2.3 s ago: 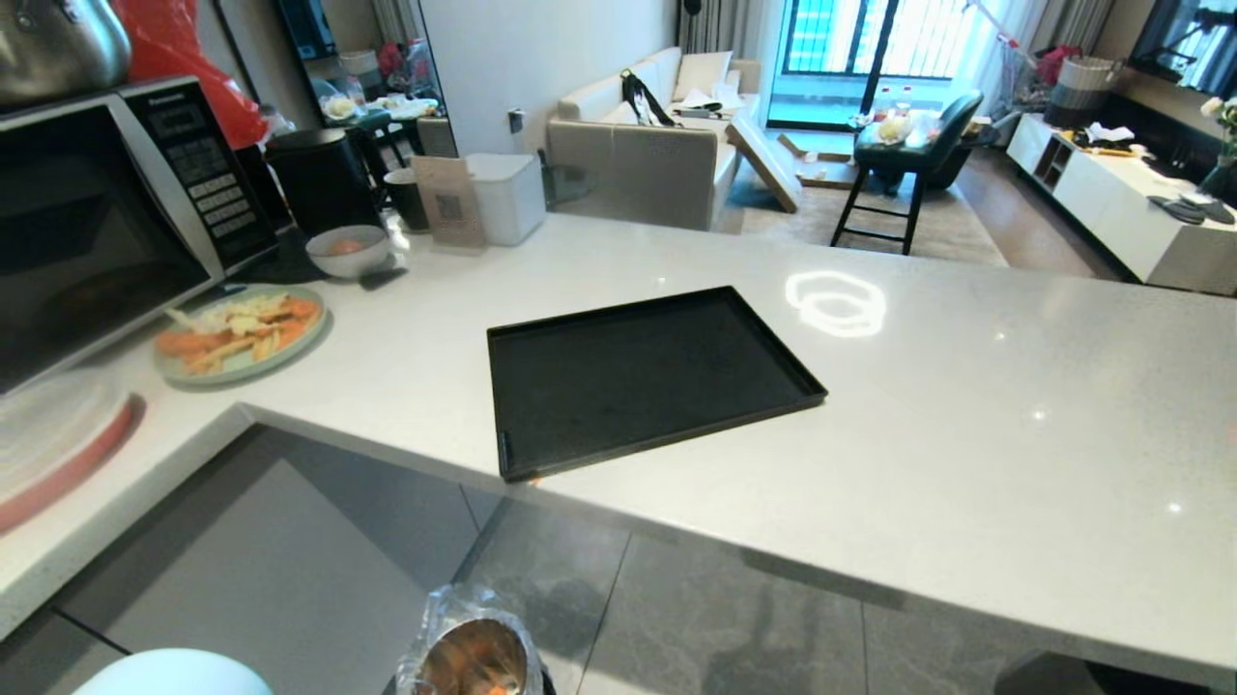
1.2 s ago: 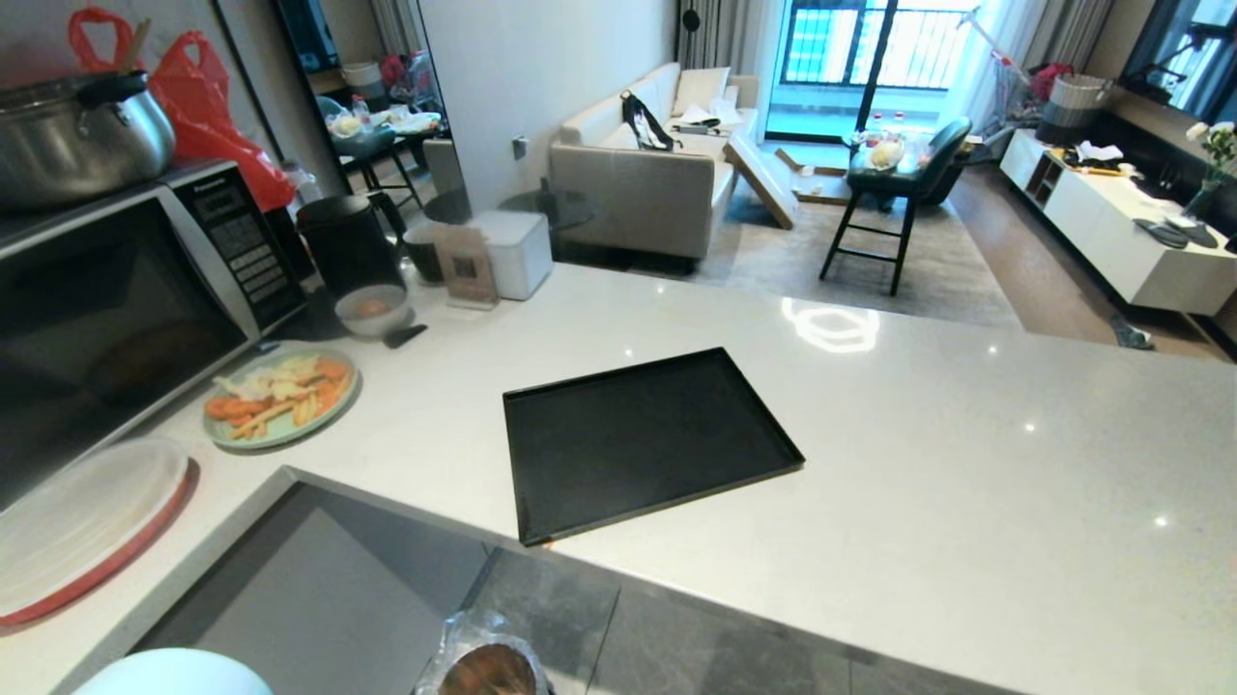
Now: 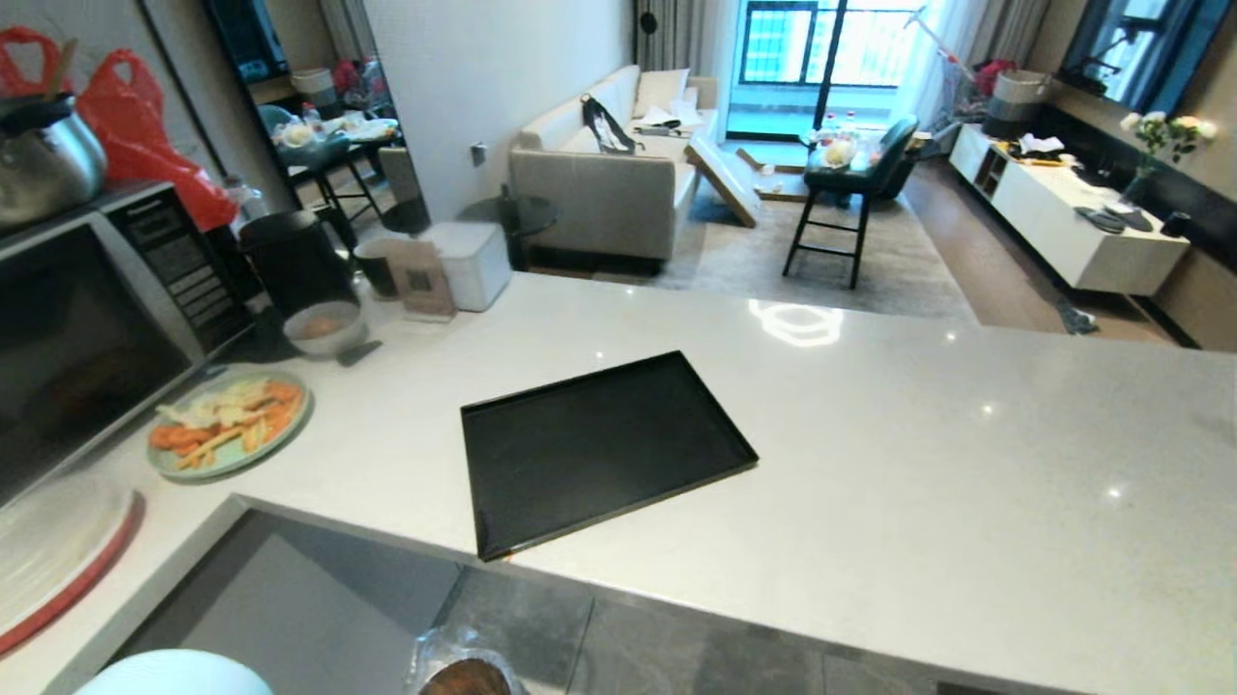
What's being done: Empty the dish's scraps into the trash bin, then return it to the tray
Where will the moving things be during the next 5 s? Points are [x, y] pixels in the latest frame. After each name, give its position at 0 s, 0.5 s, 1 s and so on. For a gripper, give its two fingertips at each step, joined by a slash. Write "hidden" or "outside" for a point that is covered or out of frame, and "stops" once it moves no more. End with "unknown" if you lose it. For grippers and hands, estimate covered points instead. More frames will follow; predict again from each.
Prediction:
light blue bowl: [174, 678] [174, 678] [174, 678] [174, 678] [160, 675] [127, 642] [164, 523] [219, 424] [290, 421] [338, 463] [359, 482]
robot's left gripper: outside outside outside outside outside [27, 664]/[31, 665] [91, 512]/[95, 512] [157, 427]/[160, 427] [238, 430]/[241, 430] [295, 468]/[298, 468] [317, 492]/[319, 491]

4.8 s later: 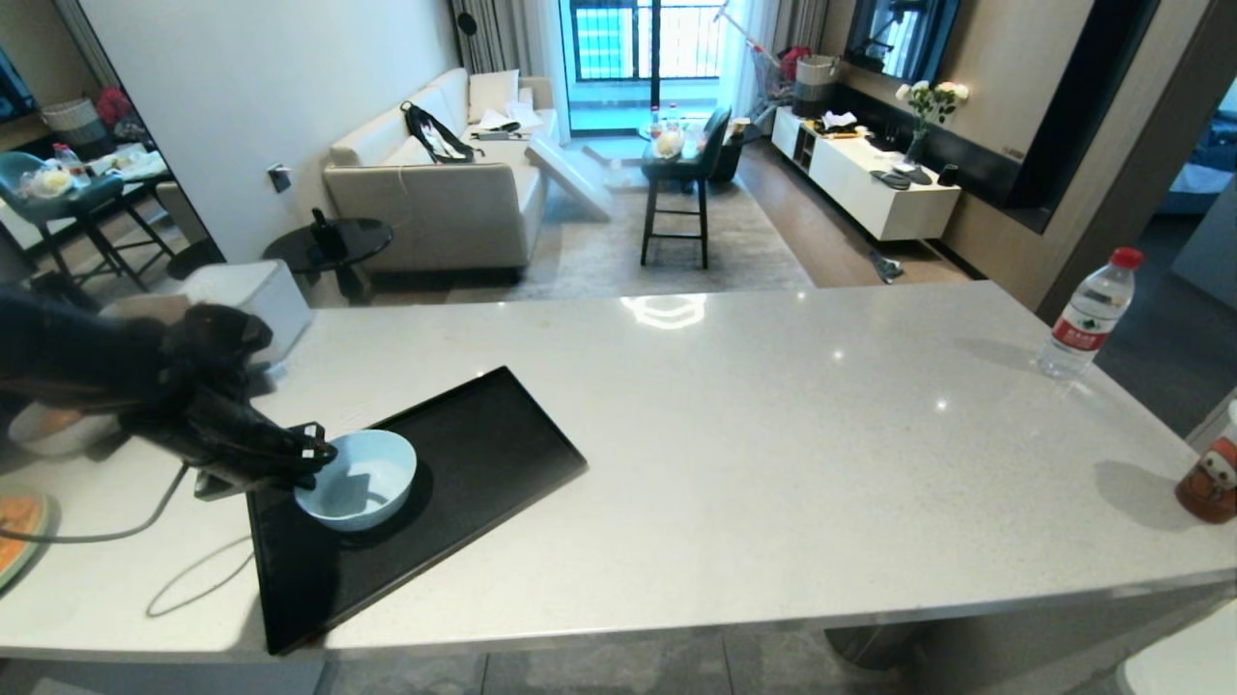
robot's left gripper: [311, 489]/[313, 488] [320, 495]/[323, 494] [328, 504]/[330, 503] [312, 515]/[356, 500] [284, 489]/[358, 465] [225, 469]/[285, 449] [143, 512]/[146, 511] [96, 648]/[99, 647] outside outside outside

